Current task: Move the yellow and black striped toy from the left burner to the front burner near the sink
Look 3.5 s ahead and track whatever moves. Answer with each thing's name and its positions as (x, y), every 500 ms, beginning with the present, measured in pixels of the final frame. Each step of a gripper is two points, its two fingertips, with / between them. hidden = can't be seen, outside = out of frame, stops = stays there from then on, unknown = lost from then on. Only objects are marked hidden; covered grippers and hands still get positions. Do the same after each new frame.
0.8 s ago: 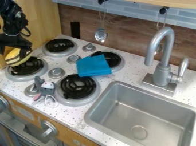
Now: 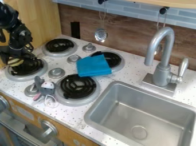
yellow and black striped toy: (18, 57) (19, 56) (20, 55) (21, 54) (19, 56) (44, 55) (68, 67) (78, 76)
black robot gripper: (6, 64)/(27, 66) (8, 62)/(27, 64) (10, 61)/(27, 63) (12, 61)/(28, 62) (8, 66)/(24, 67) (31, 68)/(42, 72) (53, 80)/(64, 85) (63, 87)/(76, 92)

